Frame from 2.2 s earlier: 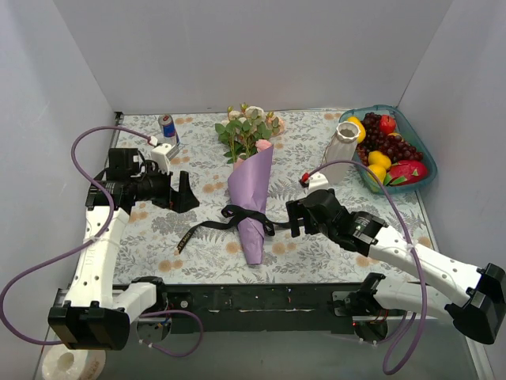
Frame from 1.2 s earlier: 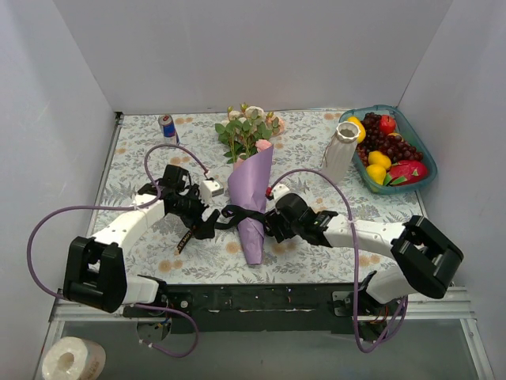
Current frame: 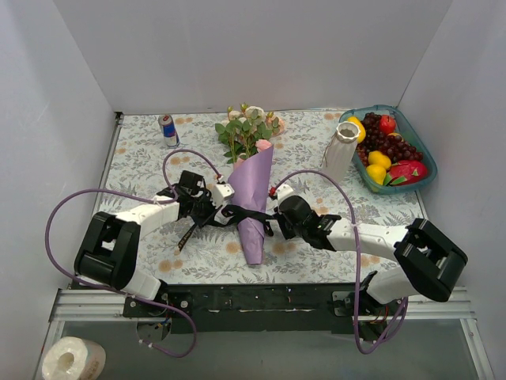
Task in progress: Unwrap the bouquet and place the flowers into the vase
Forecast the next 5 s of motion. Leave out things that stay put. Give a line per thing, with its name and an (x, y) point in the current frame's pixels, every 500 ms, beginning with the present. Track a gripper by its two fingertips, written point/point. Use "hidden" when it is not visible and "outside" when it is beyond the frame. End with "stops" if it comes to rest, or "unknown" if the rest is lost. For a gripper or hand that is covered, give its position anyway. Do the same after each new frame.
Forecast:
black ribbon: (239, 218) (247, 210) (245, 210) (236, 224) stops
robot's left gripper: (212, 220)/(212, 221) (205, 186)/(206, 186) (148, 185)/(149, 186) (111, 190)/(142, 192) (181, 156)/(201, 169) (227, 168)/(236, 177) (235, 172)/(237, 174) (240, 168)/(240, 169) (236, 166)/(239, 172) (235, 175)/(236, 177) (235, 174)/(236, 174)
robot's right gripper: (281, 225)/(281, 225) (300, 205)/(300, 205) (348, 200)/(348, 200) (370, 199)/(400, 208) (352, 185)/(384, 191) (342, 180)/(372, 179) (333, 178)/(358, 176) (331, 178)/(355, 175) (327, 180)/(351, 176) stops

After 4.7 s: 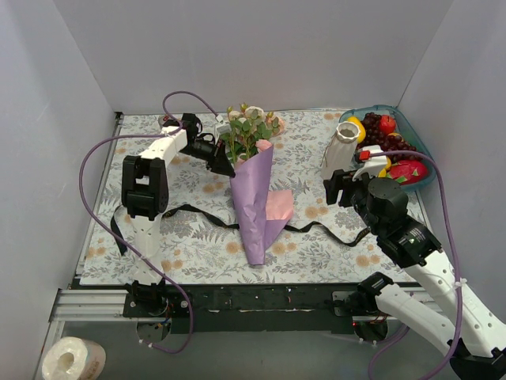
purple and pink wrapping paper: (259, 203) (247, 196) (243, 196) (243, 196) (243, 196) (243, 195) (247, 194) (247, 194) (253, 198) (263, 201) (269, 203)
robot's left gripper: (235, 174)/(236, 175) (238, 159)/(238, 160) (255, 145)/(256, 152) (224, 152)/(229, 160) (227, 169)/(229, 175) (228, 167)/(228, 167) (236, 160)/(236, 160) (248, 143)/(247, 159) (219, 159)/(225, 166) (232, 175)/(239, 182) (253, 184)/(261, 193)

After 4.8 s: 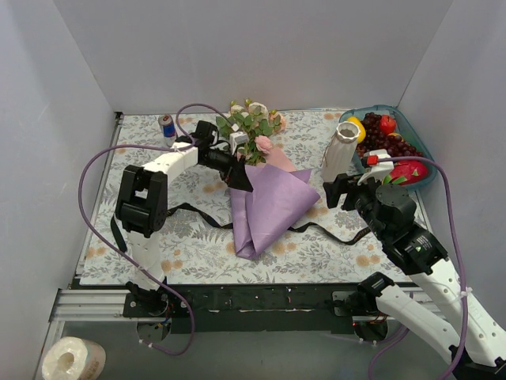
purple and pink wrapping paper: (269, 203) (270, 203) (270, 203) (270, 203) (271, 203) (273, 205) (275, 209) (285, 219) stops
robot's left gripper: (247, 181)/(254, 190) (250, 174)/(261, 185) (262, 176)/(266, 184) (258, 176)/(266, 186) (264, 187)/(267, 195) (288, 192)/(287, 202) (323, 198)/(317, 212) (310, 167)/(311, 181) (298, 173)/(302, 185) (276, 143)/(286, 157) (230, 135)/(248, 149)
robot's right gripper: (324, 182)/(349, 178) (326, 180)/(351, 175) (327, 180)/(351, 176) (327, 180)/(352, 175) (328, 181)/(352, 176) (331, 180)/(356, 175) (339, 176)/(365, 172) (347, 172)/(375, 169) (348, 177)/(375, 174) (312, 196)/(337, 193) (301, 190)/(321, 190)

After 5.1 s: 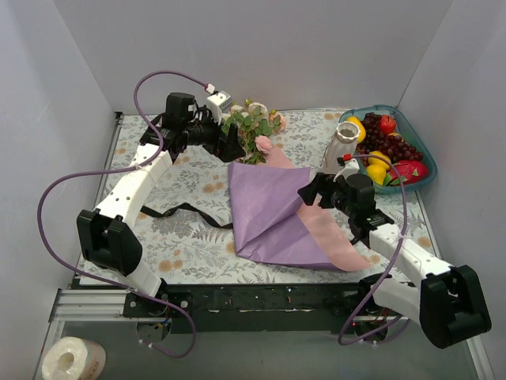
purple and pink wrapping paper: (285, 219) (285, 219) (284, 219) (281, 218) (275, 217) (266, 215) (260, 215) stops
robot's left gripper: (228, 139)/(246, 153) (223, 141)/(242, 156) (222, 146)/(241, 161) (217, 143)/(238, 156) (181, 123)/(208, 129) (147, 113)/(178, 116) (149, 114)/(180, 118) (190, 157)/(208, 164) (193, 169)/(209, 178) stops
robot's right gripper: (299, 190)/(318, 190) (299, 191)/(310, 191) (298, 189)/(301, 189) (275, 178)/(275, 178) (211, 191)/(213, 189) (168, 217)/(182, 203) (194, 199)/(212, 181) (267, 203)/(284, 195) (272, 208)/(288, 200) (278, 217)/(295, 210) (276, 215)/(284, 213)

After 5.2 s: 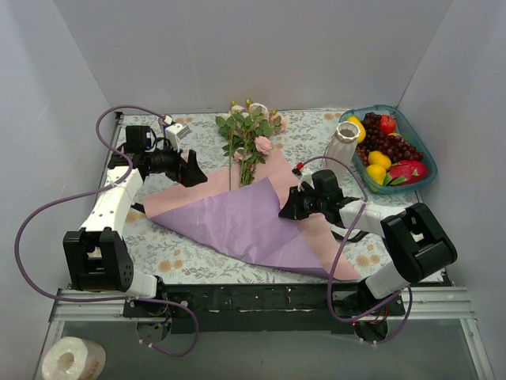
purple and pink wrapping paper: (256, 217) (258, 212) (262, 219) (263, 223) (260, 236) (258, 248) stops
white rose stem with two large blooms: (250, 165) (251, 165) (251, 165) (251, 165) (251, 165) (251, 165) (251, 165) (250, 165) (238, 147) (261, 69) (364, 35)
slender cream flower stem with bud: (232, 162) (235, 162) (235, 162) (235, 162) (235, 162) (235, 162) (235, 162) (235, 162) (214, 162) stops
robot's left gripper: (190, 168)/(207, 178) (188, 164)/(206, 174) (186, 161)/(205, 169) (186, 158)/(205, 165) (185, 163)/(204, 170) (180, 177)/(201, 184) (177, 182)/(199, 189) stops
robot's right gripper: (279, 213)/(280, 213) (280, 190)/(280, 190) (275, 225)/(277, 218) (280, 243)/(282, 231) (257, 172)/(268, 167) (250, 181)/(261, 178) (244, 187)/(251, 185) (244, 187)/(246, 186) (240, 167)/(240, 167) (263, 103)/(263, 103) (359, 58)/(359, 58)

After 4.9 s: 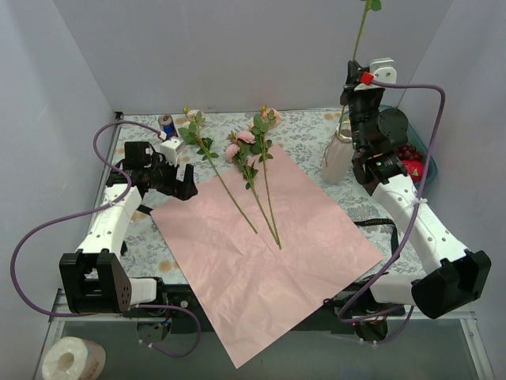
white rose stem with two large blooms: (360, 36) (386, 33) (377, 47) (363, 70) (351, 83) (344, 83) (339, 83) stops
pink rose stem: (252, 180) (252, 180) (252, 180) (252, 180) (252, 180) (252, 180) (252, 180) (252, 180) (252, 180) (247, 180) (240, 105)
robot's right gripper: (352, 60)/(352, 60) (377, 55)/(377, 55) (368, 77)/(368, 77) (350, 101)/(366, 101) (334, 118)/(347, 114) (268, 164)/(277, 156) (239, 184)/(249, 176) (242, 179)/(256, 170) (241, 187)/(254, 179) (245, 182)/(245, 182) (240, 118)/(240, 118)

